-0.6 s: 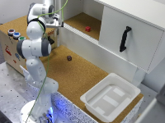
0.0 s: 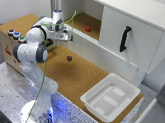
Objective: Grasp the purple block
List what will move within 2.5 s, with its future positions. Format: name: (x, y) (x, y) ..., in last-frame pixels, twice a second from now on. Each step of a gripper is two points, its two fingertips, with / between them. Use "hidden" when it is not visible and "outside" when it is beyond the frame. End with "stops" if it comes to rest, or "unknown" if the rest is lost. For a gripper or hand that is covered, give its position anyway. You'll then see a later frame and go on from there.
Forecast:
gripper: (65, 43)/(56, 42) (68, 48)/(59, 49) (71, 51)/(63, 53) (72, 53)/(64, 55) (73, 53)/(66, 55) (72, 55)/(68, 56)

